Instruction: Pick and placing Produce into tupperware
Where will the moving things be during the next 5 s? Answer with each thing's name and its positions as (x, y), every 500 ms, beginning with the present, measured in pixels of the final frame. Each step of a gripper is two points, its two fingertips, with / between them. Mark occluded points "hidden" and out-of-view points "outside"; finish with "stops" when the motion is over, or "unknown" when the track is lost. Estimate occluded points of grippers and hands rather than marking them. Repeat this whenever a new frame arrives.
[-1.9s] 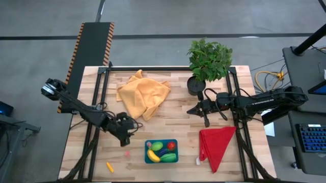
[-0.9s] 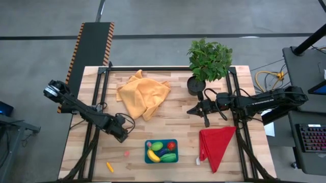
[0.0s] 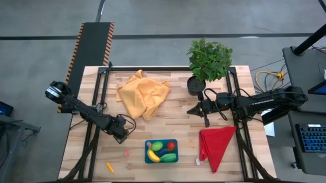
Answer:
small pink toy fruit: hidden hidden hidden hidden hidden hidden hidden (134, 144) (136, 146) (139, 148) (143, 149)
robot's left gripper: (117, 130)/(120, 134) (118, 131)/(119, 133) (121, 131)/(122, 133) (127, 134)/(128, 136) (132, 140)/(132, 142) (134, 142)/(133, 144) (135, 143)/(135, 145) (136, 144)/(135, 146) (138, 146)/(137, 148) (141, 147)/(140, 149) (144, 146)/(143, 148)

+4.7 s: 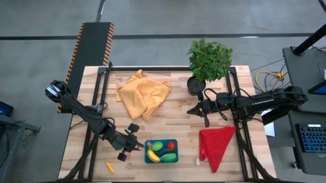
small pink toy fruit: (140, 148) (145, 149) (148, 148) (150, 148) (151, 149) (153, 151) (156, 152) stops
robot's left gripper: (141, 147)/(141, 149) (146, 147)/(145, 150) (151, 146)/(150, 148) (152, 146)/(151, 148) (152, 145)/(151, 148) (153, 143)/(150, 150) (147, 140)/(145, 147) (141, 145)/(141, 151) (136, 147)/(137, 153) (129, 146)/(131, 151) (126, 150)/(129, 155)

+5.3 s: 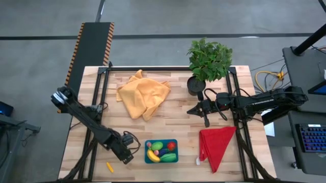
small pink toy fruit: hidden hidden hidden hidden hidden (132, 162) (144, 161) (153, 150) (152, 148) (151, 149) (150, 151)
robot's left gripper: (126, 151)/(129, 156) (125, 152)/(128, 157) (126, 151)/(129, 156) (125, 151)/(126, 153) (127, 154)/(127, 155) (134, 163)/(134, 164) (149, 160)/(148, 161) (154, 147)/(154, 148) (153, 146)/(152, 147) (152, 148)/(152, 149) (151, 150)/(149, 155)

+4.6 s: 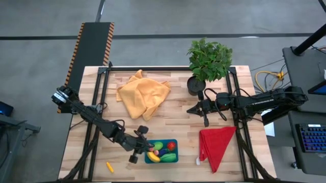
robot's left gripper: (152, 148)/(152, 150) (151, 151)/(148, 157) (136, 166)/(131, 172) (115, 173)/(112, 178) (114, 167)/(112, 173) (112, 166)/(110, 172) (112, 166)/(110, 172) (108, 167)/(107, 173) (106, 170)/(107, 176) (106, 174)/(107, 179) (107, 176)/(107, 179)

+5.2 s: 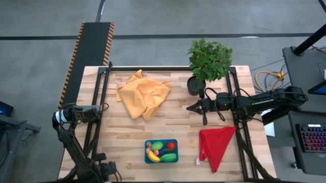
robot's left gripper: (106, 173)/(106, 176) (105, 174)/(105, 177) (103, 173)/(103, 176) (104, 172)/(104, 175) (104, 172)/(104, 173) (104, 169)/(104, 169) (102, 169)/(102, 169) (100, 167)/(103, 169) (104, 177)/(110, 178) (103, 176)/(108, 178) (97, 177)/(102, 179)
robot's right gripper: (186, 109)/(186, 109) (186, 109)/(186, 109) (186, 109)/(186, 109) (186, 108)/(186, 108) (186, 108)/(186, 108) (186, 108)/(186, 108) (186, 107)/(186, 107) (185, 103)/(185, 103) (185, 100)/(185, 100) stops

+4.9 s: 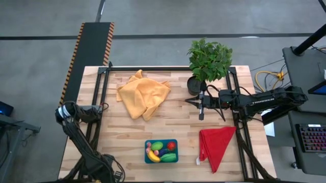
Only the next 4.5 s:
robot's left gripper: (100, 178)/(104, 180) (96, 178)/(100, 179) (98, 179)/(102, 180) (97, 178)/(102, 180) (99, 179)/(104, 181) (100, 179)/(101, 180) (100, 179)/(100, 179) (101, 172)/(101, 172) (103, 170)/(103, 170) (104, 168)/(104, 168)

